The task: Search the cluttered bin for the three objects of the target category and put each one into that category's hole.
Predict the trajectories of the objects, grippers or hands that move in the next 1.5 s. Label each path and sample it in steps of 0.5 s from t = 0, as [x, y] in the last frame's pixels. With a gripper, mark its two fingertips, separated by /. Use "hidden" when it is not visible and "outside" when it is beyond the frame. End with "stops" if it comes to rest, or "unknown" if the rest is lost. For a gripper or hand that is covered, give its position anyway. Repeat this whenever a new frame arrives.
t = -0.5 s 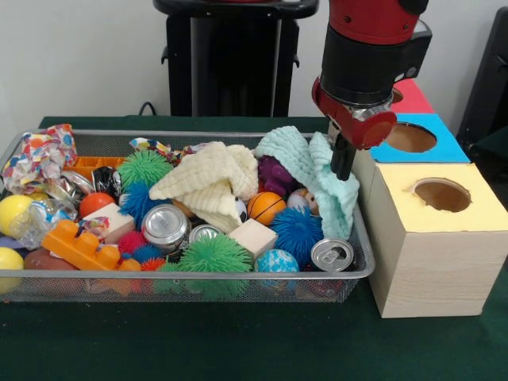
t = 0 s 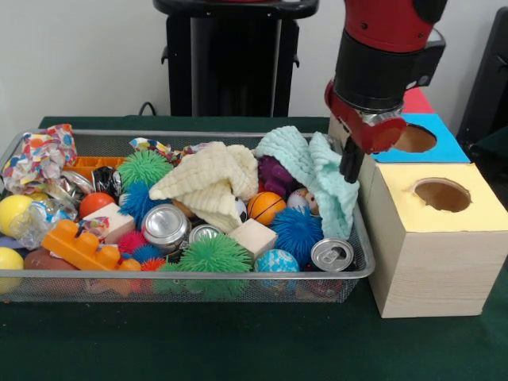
gripper: [339, 172]/[339, 172] [371, 161]/[371, 161] [332, 178]/[332, 178] [286, 190]/[286, 190]

